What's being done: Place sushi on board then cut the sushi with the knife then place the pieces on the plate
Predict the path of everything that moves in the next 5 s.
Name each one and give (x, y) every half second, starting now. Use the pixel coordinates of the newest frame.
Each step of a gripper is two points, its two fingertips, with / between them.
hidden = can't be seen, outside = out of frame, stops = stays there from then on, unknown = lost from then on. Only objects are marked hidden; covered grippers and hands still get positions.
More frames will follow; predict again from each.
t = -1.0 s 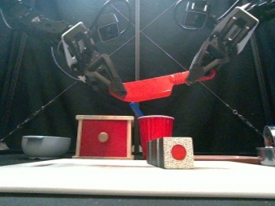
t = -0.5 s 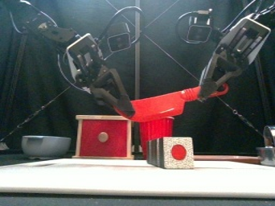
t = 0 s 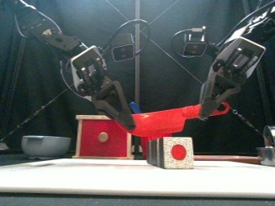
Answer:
red plastic knife: (169, 121) (170, 123) (173, 126) (174, 129) (174, 135) (175, 150) (172, 143) (174, 136) (176, 129) (178, 126) (178, 138)
left gripper: (133, 130)/(130, 128) (133, 132)/(131, 130) (135, 130)/(132, 128) (135, 132)/(132, 130) (135, 138)/(132, 136) (135, 154)/(132, 152) (134, 148)/(131, 146) (135, 142)/(132, 139) (136, 135)/(133, 133) (136, 133)/(133, 131) (135, 145)/(132, 143)
right gripper: (203, 119)/(201, 119) (204, 123)/(202, 123) (206, 129)/(204, 128) (207, 132)/(204, 132) (208, 139)/(205, 138) (211, 156)/(208, 154) (204, 148)/(201, 147) (208, 140)/(205, 139) (212, 132)/(209, 131) (216, 128)/(212, 128) (217, 141)/(214, 140)

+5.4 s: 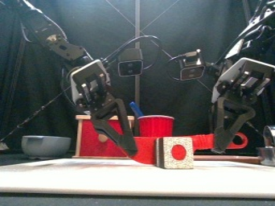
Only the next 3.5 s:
red plastic knife: (178, 148) (177, 138) (175, 128) (178, 117) (178, 118) (181, 128) (184, 139) (189, 145)
left gripper: (134, 155)/(131, 153) (134, 145)/(132, 143) (134, 135)/(132, 132) (137, 126)/(134, 123) (137, 128)/(134, 125) (136, 137)/(133, 134) (135, 147)/(132, 144) (132, 152)/(129, 149)
right gripper: (218, 152)/(214, 151) (215, 142)/(212, 141) (212, 132)/(209, 131) (219, 117)/(216, 117) (221, 117)/(218, 117) (225, 129)/(221, 129) (229, 144)/(225, 142) (236, 153)/(231, 151)

